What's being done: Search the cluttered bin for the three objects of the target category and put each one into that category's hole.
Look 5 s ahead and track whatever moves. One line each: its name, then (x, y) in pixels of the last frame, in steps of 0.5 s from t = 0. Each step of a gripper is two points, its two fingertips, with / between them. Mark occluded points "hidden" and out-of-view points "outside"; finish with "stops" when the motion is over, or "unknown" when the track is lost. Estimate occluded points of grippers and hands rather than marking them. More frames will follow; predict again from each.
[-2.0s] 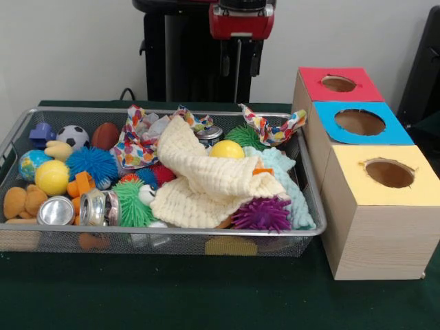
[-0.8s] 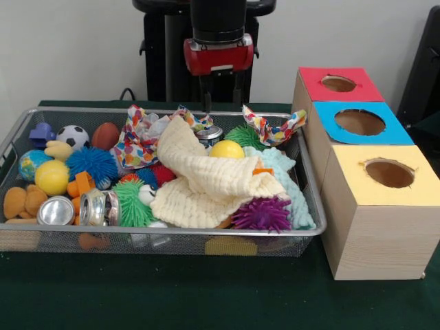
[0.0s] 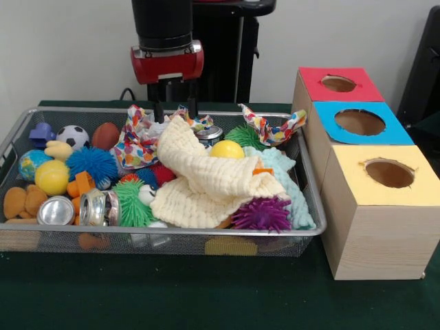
gripper: (187, 118)/(163, 122) (179, 117)/(155, 121) (162, 130)/(137, 135) (139, 142)/(114, 146) (112, 148)/(86, 152) (92, 156)/(65, 160) (90, 157)/(62, 162) (87, 156)/(60, 160) (70, 150)/(45, 156) (81, 150)/(60, 158) (91, 147)/(71, 155)

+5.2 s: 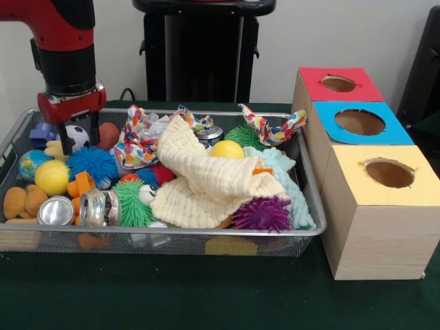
yellow tennis ball: (53, 177) (53, 177) (53, 177) (53, 177) (53, 177) (52, 177) (52, 178) (52, 180) (50, 185) (49, 189) (49, 189)
gripper: (91, 147)/(72, 155) (83, 144)/(63, 151) (75, 141)/(54, 148) (83, 145)/(64, 153) (77, 145)/(58, 153) (75, 146)/(57, 154) (73, 151)/(54, 159) (75, 160)/(56, 168) (70, 167)/(50, 175) (66, 169)/(47, 177) (62, 165)/(51, 170)

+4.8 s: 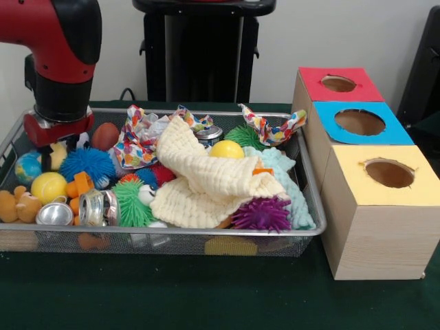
small pale yellow plush animal: (54, 156) (54, 150) (52, 139) (64, 114) (104, 98) (162, 87) (198, 66) (227, 53) (258, 52) (283, 62) (314, 59)
blue spiky puffer ball: (87, 168) (84, 168) (79, 166) (79, 151) (109, 140) (161, 133) (203, 114) (237, 98) (258, 97) (279, 102) (284, 97)
yellow tennis ball: (49, 189) (49, 189) (48, 189) (51, 188) (56, 185) (65, 179) (80, 173) (87, 172) stops
globe ball: (32, 169) (33, 165) (35, 165) (34, 169) (33, 170) (35, 168) (37, 166) (38, 164) stops
gripper: (63, 166)/(50, 171) (57, 161)/(56, 161) (54, 152)/(53, 153) (56, 119)/(55, 120) (110, 105)/(109, 106) (174, 90)/(173, 91) (204, 67)/(204, 67) (233, 53)/(233, 53) (263, 56)/(262, 56) (285, 69)/(285, 69) (322, 62)/(321, 63)

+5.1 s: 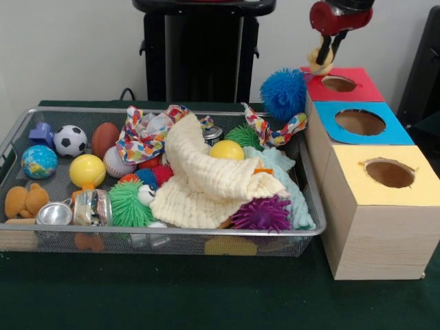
small pale yellow plush animal: (320, 58) (347, 56) (342, 71) (339, 78) (338, 80) (338, 81) (338, 80) (338, 79) hidden hidden hidden
blue spiky puffer ball: (284, 95) (289, 89) (292, 89) (292, 96) (292, 97) (293, 98) (288, 102) (280, 109) (273, 116) stops
gripper: (324, 62)/(324, 62) (350, 61)/(349, 61) (346, 72)/(345, 72) (343, 85)/(342, 85) (339, 87)/(338, 87) (339, 89)/(338, 89) (341, 89)/(340, 89) (347, 88)/(330, 90) (336, 85)/(319, 88) (321, 80)/(301, 82) (280, 103)/(257, 106)

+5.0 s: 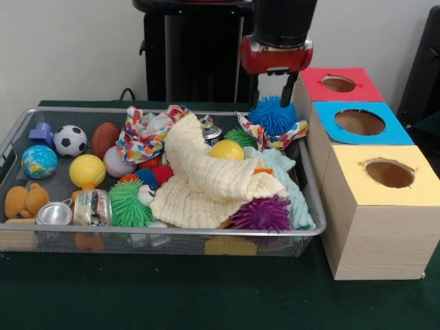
cream cloth: (210, 177) (210, 177) (210, 177) (210, 178) (210, 179) (210, 180) (212, 182) (212, 183) (205, 182) (168, 179) (134, 175)
orange plastic block: (260, 175) (260, 175) (260, 175) (260, 175) (260, 175) (260, 175) (251, 178) (250, 179) (245, 174) (189, 168) (158, 165)
yellow smiley ball: (227, 157) (227, 157) (227, 157) (226, 158) (226, 159) (226, 164) (226, 166) (227, 166) hidden (218, 180) (218, 181)
gripper: (280, 103)/(257, 106) (251, 124)/(228, 128) (240, 129)/(217, 134) (243, 134)/(220, 141) (225, 151)/(205, 159) (229, 162)/(210, 171) (231, 177)/(221, 182) (225, 182)/(225, 182) (209, 168)/(209, 168) (144, 150)/(144, 150) (112, 145)/(112, 145)

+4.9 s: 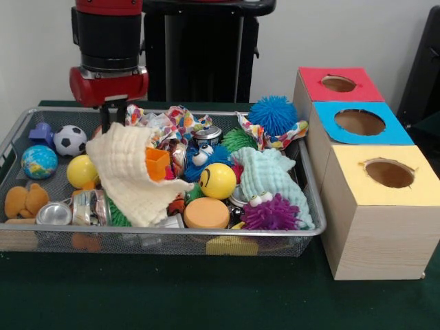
cream cloth: (134, 175) (135, 175) (128, 173) (109, 169) (84, 166) (69, 167) stops
orange plastic block: (157, 164) (161, 166) (153, 162) (133, 158) (108, 160) (101, 167) (106, 165) stops
yellow tennis ball: (85, 172) (85, 172) (85, 172) (85, 172) hidden hidden (82, 160) stops
crushed silver can: (91, 208) (91, 208) (91, 208) (85, 208) (78, 208) (72, 209) stops
gripper: (114, 145)/(113, 145) (117, 147)/(117, 147) (108, 142)/(108, 142) (86, 140)/(86, 140) (57, 140)/(57, 140) (55, 137)/(32, 144) (80, 136)/(58, 144) (124, 118)/(105, 127) (198, 135)/(186, 147) (206, 147)/(194, 159) (173, 154)/(158, 166)

